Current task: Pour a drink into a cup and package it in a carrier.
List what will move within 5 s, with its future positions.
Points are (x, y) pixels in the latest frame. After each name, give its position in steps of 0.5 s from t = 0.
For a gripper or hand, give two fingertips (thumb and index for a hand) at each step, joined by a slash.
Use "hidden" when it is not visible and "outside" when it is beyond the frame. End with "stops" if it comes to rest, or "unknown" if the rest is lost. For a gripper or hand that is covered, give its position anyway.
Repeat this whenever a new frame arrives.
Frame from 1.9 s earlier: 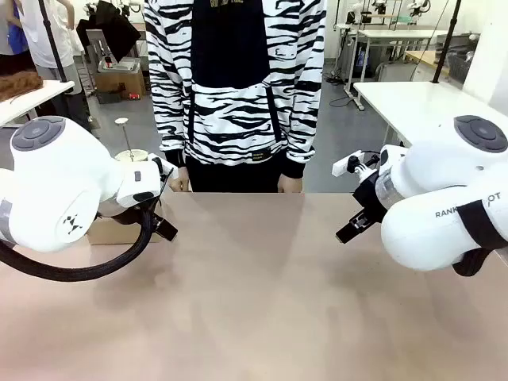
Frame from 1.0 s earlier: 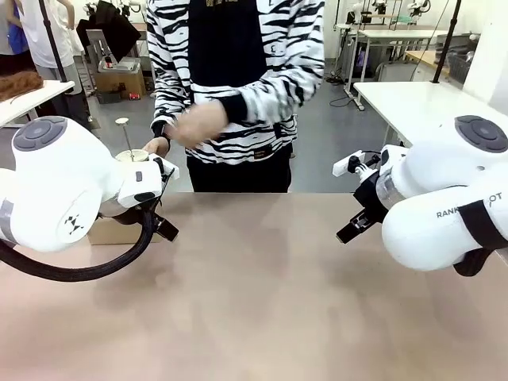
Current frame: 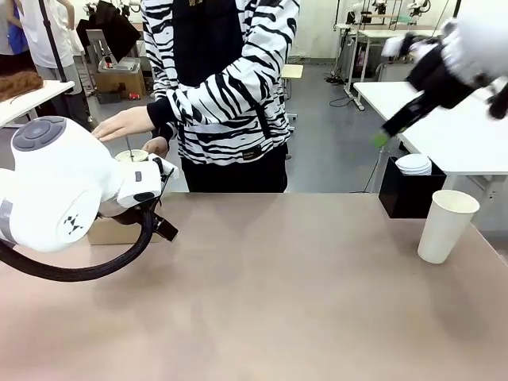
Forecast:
glass French press: (137, 183) (137, 183) (137, 183) (137, 183) (137, 183) (137, 183) (137, 183) (137, 183) (137, 183) (144, 177) (161, 163)
hand on the left: (145, 151)/(148, 163) (145, 151)/(148, 163) (145, 151)/(148, 163) (145, 151)/(148, 163) (145, 151)/(148, 163) (146, 151)/(148, 163) (146, 152)/(149, 163) (147, 152)/(149, 163) (147, 152)/(149, 163) (152, 147)/(153, 157) (165, 134)/(164, 144)
hand on the right: (110, 135)/(92, 135) (113, 139)/(97, 139) (116, 142)/(101, 142) (118, 144)/(101, 143) (119, 145)/(103, 144) (120, 147)/(104, 145) (121, 148)/(105, 146) (122, 149)/(106, 148) (125, 152)/(109, 152) (134, 149)/(118, 148) (152, 133)/(136, 133)
robot's right gripper: (400, 130)/(378, 141) (456, 129)/(464, 138) (453, 134)/(461, 143) (474, 129)/(481, 137) outside outside (489, 207)/(498, 227) (465, 214)/(475, 233) (460, 212)/(468, 231) (458, 215)/(465, 233) (449, 216)/(456, 233)

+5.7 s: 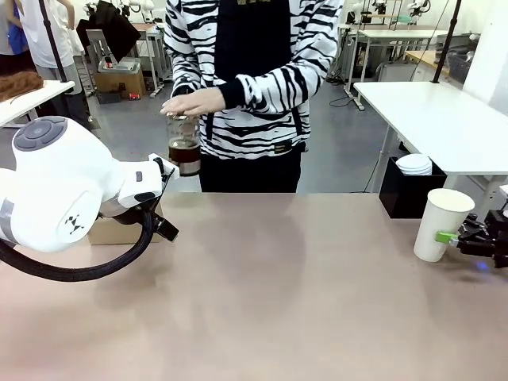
white paper cup: (442, 225) (440, 224) (440, 225) (418, 194) (357, 174) (324, 172) stops
glass French press: (184, 143) (210, 97) (194, 100) (189, 104) (189, 104) (206, 102) (233, 110) (264, 121) (283, 130) (288, 136) (290, 136)
hand on the left: (183, 116)/(179, 125) (199, 67)/(195, 79) (182, 68)/(177, 80) (176, 71)/(172, 83) (178, 73)/(174, 83) (196, 74)/(193, 84) (220, 78)/(219, 90) (252, 91)/(250, 105) (279, 98)/(275, 114) (297, 102)/(288, 117) (306, 101)/(297, 115)
hand on the right: (178, 111)/(161, 110) (208, 60)/(193, 54) (193, 62)/(178, 55) (185, 65)/(170, 58) (187, 65)/(171, 58) (207, 63)/(191, 56) (239, 73)/(224, 67) (264, 81)/(267, 82) (282, 89)/(298, 97) (294, 95)/(313, 109) (300, 98)/(319, 115)
robot's right gripper: (428, 219)/(435, 236) (420, 219)/(427, 234) (421, 220)/(427, 235) (407, 190)/(412, 201) (342, 170)/(335, 175) (315, 171)/(302, 178) stops

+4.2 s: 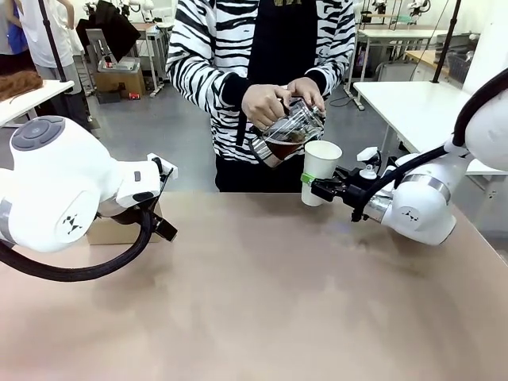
glass French press: (287, 133) (289, 137) (290, 135) (289, 135) (285, 139) (256, 144) (187, 158) (143, 175) (132, 181) stops
hand on the left: (289, 100)/(283, 116) (302, 103)/(292, 118) (308, 99)/(300, 113) (302, 100)/(296, 114) (279, 109)/(275, 123) (241, 116)/(239, 131) (186, 131)/(184, 143) (151, 146)/(152, 157) (140, 151)/(143, 161) (168, 170)/(167, 180) (232, 181)/(232, 190)
hand on the right: (289, 92)/(308, 103) (297, 97)/(316, 113) (302, 98)/(320, 116) (298, 99)/(314, 115) (278, 97)/(293, 108) (249, 102)/(251, 108) (191, 119)/(177, 122) (148, 137)/(132, 138) (194, 150)/(186, 157) (283, 155)/(285, 167) (358, 150)/(367, 160)

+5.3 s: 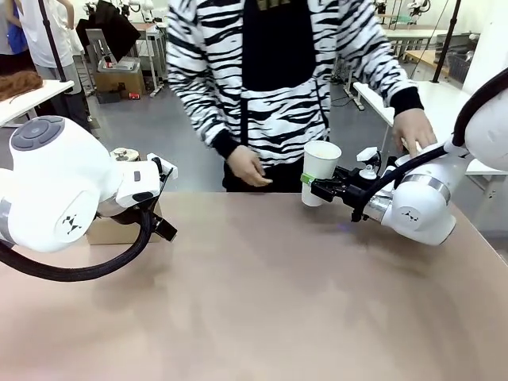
white paper cup: (320, 172) (320, 172) (319, 173) (319, 174) (319, 175) (319, 175) (319, 175) (319, 175) (317, 158) (313, 115) (309, 78)
glass French press: (132, 181) (132, 181) (132, 181) (132, 181) (132, 181) (132, 181) (132, 181) (164, 174) (189, 169) hidden hidden
white plastic lid: (414, 162) (371, 140) (333, 137) (321, 148) (322, 149) (323, 150) (323, 150) (323, 150) (321, 130) (316, 81) (311, 34)
hand on the left: (264, 173)/(271, 182) (290, 192)/(303, 201) (307, 202)/(322, 211) (297, 195)/(308, 204) (279, 188)/(285, 195) (245, 177)/(249, 184) (151, 153)/(157, 164) (164, 141)/(170, 151) (188, 136)/(194, 144) outside outside
hand on the right: (400, 148)/(414, 156) (361, 126)/(368, 140) (320, 125)/(325, 142) (313, 139)/(320, 155) (331, 143)/(340, 155) (346, 147)/(356, 155) outside outside (307, 146)/(312, 152) (322, 130)/(329, 137) (333, 109)/(345, 115)
robot's right gripper: (315, 169)/(302, 177) (315, 169)/(302, 177) (315, 169)/(302, 177) (315, 169)/(302, 177) (314, 171)/(302, 178) (315, 170)/(302, 178) (315, 170)/(302, 178) (315, 170)/(302, 178) (315, 170)/(302, 178) (309, 122)/(294, 127) (302, 75)/(286, 78)

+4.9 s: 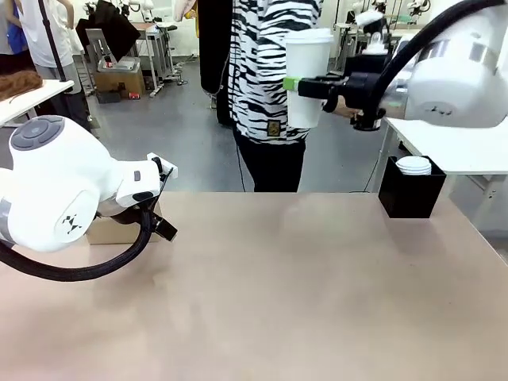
hand on the left: outside outside outside outside outside outside outside outside (285, 117)/(281, 121) (245, 118)/(242, 121) (252, 120)/(247, 123)
hand on the right: (333, 109)/(345, 115) outside outside outside outside outside outside (346, 108)/(348, 112) (341, 110)/(344, 114) outside (323, 127)/(322, 132)
robot's left gripper: (173, 238)/(146, 220) (173, 238)/(146, 220) (173, 238)/(146, 220) (168, 224)/(139, 209) (137, 162)/(99, 153) (124, 144)/(81, 142) (131, 145)/(88, 144) (130, 150)/(90, 152) (131, 153)/(96, 156) (115, 163)/(107, 163) (111, 165)/(106, 165)

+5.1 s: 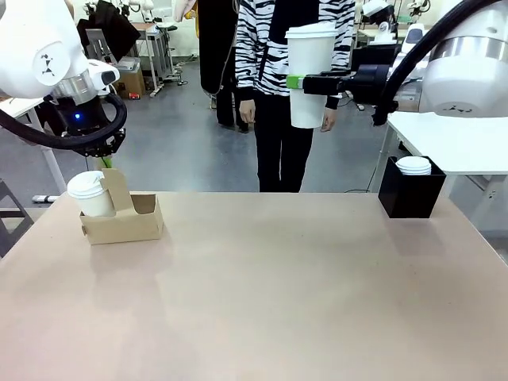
white paper cup: (310, 75) (310, 75) (310, 75) (310, 75) (310, 75) (310, 75) (310, 75) (310, 75) (310, 75) (316, 83) (325, 94)
white plastic lid: (312, 30) (312, 30) (312, 30) (312, 30) (312, 30) (312, 30) (312, 30) (312, 30) (312, 30) (318, 38) (327, 51)
cardboard cup carrier: (121, 210) (121, 210) (144, 207) (167, 203) (196, 215) (235, 247) (241, 260) (244, 269) stops
white lidded paper cup: (95, 202) (95, 202) (115, 199) (136, 195) (164, 205) (207, 235) (215, 248) (218, 259) stops
hand on the left: (253, 120)/(248, 123) (248, 125)/(245, 129) (243, 132)/(239, 136) (237, 139)/(233, 143) (228, 145)/(224, 150) (211, 150)/(208, 155) (210, 158)/(206, 163) (222, 167)/(218, 173) (226, 175)/(222, 181) (224, 185)/(219, 191) (221, 190)/(214, 196)
hand on the right: (323, 127)/(322, 132) (315, 132)/(314, 136) (312, 137)/(312, 142) (310, 143)/(309, 147) (305, 147)/(305, 152) (298, 151)/(298, 156) (297, 153)/(295, 159) (312, 168)/(310, 174) (322, 177)/(319, 183) (321, 181)/(319, 187) (317, 183)/(315, 190)
robot's left gripper: (109, 165)/(108, 165) (110, 165)/(109, 165) (105, 148)/(104, 148) (132, 125)/(132, 125) (193, 152)/(192, 152) (240, 192)/(239, 192) (244, 203)/(244, 203) (246, 219)/(245, 219) (264, 216)/(236, 216) (257, 195)/(213, 196) (194, 165)/(154, 159)
robot's right gripper: (305, 78)/(289, 81) (305, 78)/(289, 81) (305, 78)/(289, 81) (305, 78)/(289, 81) (305, 78)/(289, 81) (305, 78)/(289, 81) (305, 78)/(289, 81) (305, 78)/(289, 81) (305, 78)/(289, 81) (305, 79)/(290, 82) (328, 112)/(323, 113)

